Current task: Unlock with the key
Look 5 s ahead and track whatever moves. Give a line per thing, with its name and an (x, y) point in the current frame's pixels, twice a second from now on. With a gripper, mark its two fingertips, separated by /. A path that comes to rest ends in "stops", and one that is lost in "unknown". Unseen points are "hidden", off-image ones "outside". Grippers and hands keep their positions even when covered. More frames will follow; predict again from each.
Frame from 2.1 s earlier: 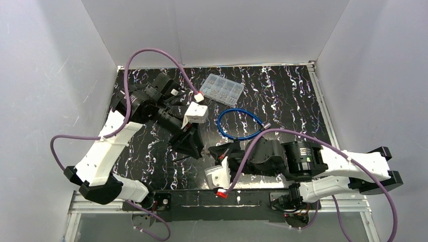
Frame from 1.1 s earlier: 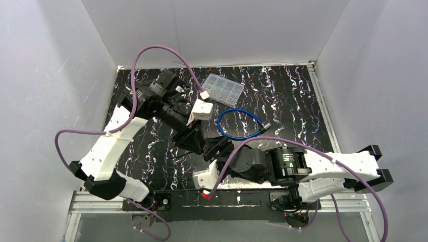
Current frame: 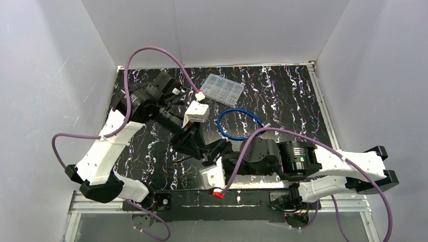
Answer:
black cable lock: (189, 158) (188, 154) (180, 144) (179, 139) (180, 137) stops
small silver keys: (205, 156) hidden hidden hidden (200, 134) (200, 136) (200, 136) (199, 135) (198, 134) stops
left gripper: (200, 159)/(205, 153) (198, 158)/(206, 140) (188, 160)/(199, 137) (191, 152)/(197, 136) (193, 141)/(195, 133) (195, 136)/(195, 133) (194, 136)/(194, 133) (194, 136)/(194, 132) stops
right gripper: (203, 163)/(203, 147) (201, 156)/(197, 147) (194, 143)/(192, 138) (194, 140)/(193, 135) (197, 138)/(197, 132) (209, 135)/(212, 123) (214, 135)/(216, 124) (203, 136)/(205, 128) (202, 135)/(203, 128) (200, 138)/(201, 130) (196, 135)/(196, 131)

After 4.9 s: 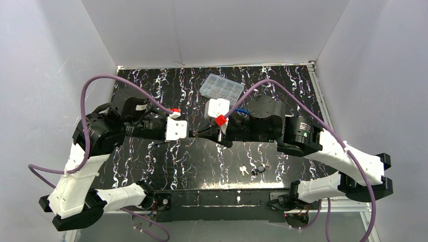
black cable lock: (179, 136) (177, 128) (175, 120) (176, 120) (176, 120) (175, 125) (180, 136) (179, 136) (179, 133) (179, 130) (181, 129)
small silver keys: (196, 134) (194, 128) (193, 122) (193, 121) (193, 122) (194, 127) (197, 138) hidden hidden hidden hidden
left gripper: (192, 135)/(192, 132) (186, 129)/(187, 123) (180, 122)/(182, 114) (179, 121)/(181, 112) (178, 121)/(180, 113) (181, 126)/(182, 120) (189, 138)/(189, 135) (188, 137)/(188, 134) (182, 134)/(181, 130) (175, 132)/(174, 127) (180, 130)/(178, 126)
right gripper: (196, 136)/(197, 132) (195, 129)/(195, 125) (194, 122)/(194, 119) (196, 119)/(196, 115) (201, 117)/(202, 109) (206, 124)/(213, 101) (190, 141)/(195, 128) (185, 139)/(187, 132) (187, 137)/(187, 131) (189, 134)/(188, 129) (190, 134)/(191, 127)

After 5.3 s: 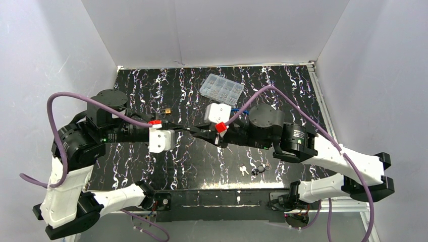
black cable lock: (182, 129) (186, 129) (182, 137) (178, 151) (180, 159) (179, 165) stops
black-headed keys on a ring: (259, 170) (259, 170) (259, 170) (259, 170) (259, 170) (259, 170) (259, 170) (259, 170) (259, 170) (257, 168) (246, 160)
left gripper: (182, 130)/(181, 125) (174, 127)/(170, 102) (171, 109)/(156, 76) (176, 102)/(148, 66) (178, 120)/(148, 77) (171, 135)/(144, 91) (169, 137)/(143, 94) (168, 139)/(143, 95) (169, 139)/(145, 96) (171, 140)/(149, 98) (181, 144)/(164, 107)
right gripper: (191, 134)/(193, 126) (199, 135)/(202, 127) (199, 142)/(201, 135) (194, 152)/(193, 147) (192, 160)/(191, 154) (195, 169)/(192, 160) (227, 146)/(227, 139) (247, 153)/(247, 147) (257, 169)/(251, 160) (263, 180)/(253, 169) (249, 166)/(241, 158)

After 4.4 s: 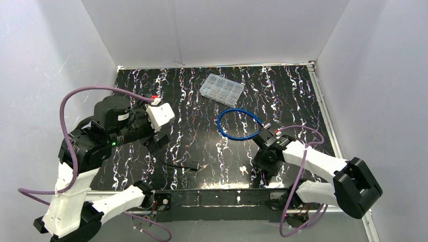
black-headed keys on a ring: (259, 170) (248, 161) (236, 152) (224, 144) (216, 143) (213, 144) (212, 144) (211, 143) (210, 143) (210, 144) (209, 147)
left gripper: (169, 139)/(146, 96) (179, 143)/(162, 105) (189, 147)/(177, 114) (199, 150)/(192, 123) (203, 161)/(205, 133) (208, 159)/(208, 132) (210, 159)/(207, 137) (210, 157)/(207, 143) (211, 153)/(208, 146) (210, 151)/(209, 147) (206, 150)/(206, 146)
right gripper: (265, 182)/(255, 170) (251, 168)/(243, 159) (237, 155)/(231, 148) (222, 141)/(220, 137) (214, 144)/(212, 140) (211, 146)/(208, 142) (210, 146)/(208, 142) (209, 146)/(207, 141) (208, 145)/(206, 140) (209, 145)/(206, 141) (212, 147)/(210, 143)

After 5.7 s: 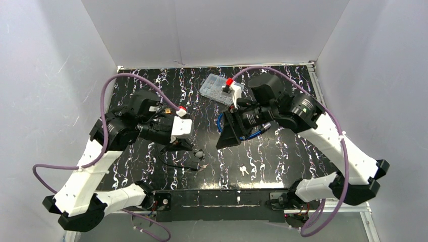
black-headed keys on a ring: (199, 154) (187, 155) hidden hidden hidden hidden hidden (196, 151) (197, 155) (194, 156) (194, 155)
left gripper: (193, 149)/(193, 146) (186, 150)/(187, 147) (187, 150)/(187, 146) (194, 149)/(194, 145) (198, 147)/(198, 143) (200, 146)/(200, 143) (179, 157)/(179, 135) (161, 161)/(165, 134) (177, 157)/(182, 135) (183, 159)/(187, 143) (184, 160)/(188, 140)
right gripper: (218, 149)/(217, 145) (201, 142)/(203, 131) (190, 143)/(193, 128) (185, 151)/(186, 133) (188, 149)/(189, 138) (190, 147)/(191, 142) (190, 148)/(190, 145) (197, 148)/(197, 145) (198, 153)/(198, 149) (195, 154)/(196, 151) (192, 152)/(193, 148)

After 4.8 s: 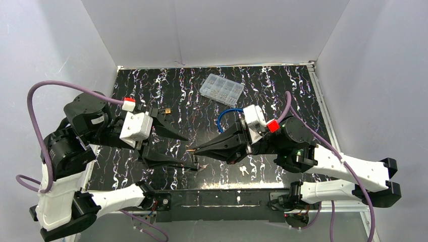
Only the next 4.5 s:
black-headed keys on a ring: (194, 156) (193, 154) (192, 153) (191, 151) (188, 147) stops
left gripper: (185, 162)/(189, 140) (184, 156)/(186, 140) (183, 149)/(184, 140) (182, 142)/(182, 140) stops
right gripper: (193, 153)/(194, 150) (189, 150)/(190, 144) (185, 146)/(186, 137) (181, 143)/(182, 131) (182, 143)/(183, 134) (185, 141)/(186, 131) (185, 141)/(186, 131) (184, 143)/(185, 132) (184, 142)/(185, 135) (183, 140)/(184, 137)

